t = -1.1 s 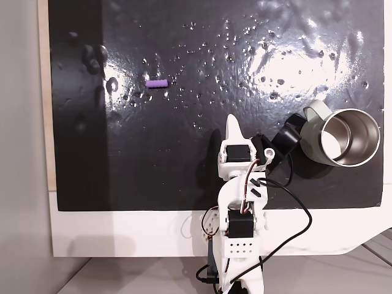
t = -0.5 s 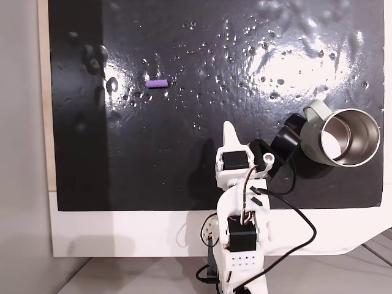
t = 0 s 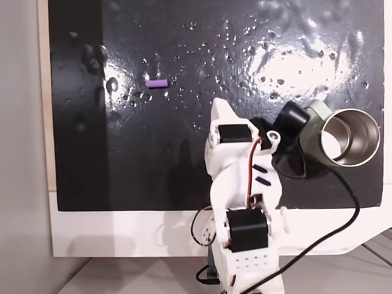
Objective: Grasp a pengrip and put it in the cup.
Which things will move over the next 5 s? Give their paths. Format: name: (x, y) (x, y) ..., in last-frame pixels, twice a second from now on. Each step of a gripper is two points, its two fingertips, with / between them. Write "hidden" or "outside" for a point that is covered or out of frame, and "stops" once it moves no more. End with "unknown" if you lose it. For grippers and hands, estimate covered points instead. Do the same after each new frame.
purple pen grip: (157, 83) (157, 83) hidden hidden hidden hidden hidden hidden (340, 137) (353, 141) (347, 136)
gripper: (216, 102)/(216, 99) (180, 75)/(188, 47) (161, 72)/(166, 45) (165, 93)/(169, 70) (159, 89)/(161, 68) (158, 91)/(158, 89) (160, 59)/(160, 57) (217, 65)/(218, 63) (322, 117)/(324, 115) (362, 148)/(364, 147) (368, 150)/outside

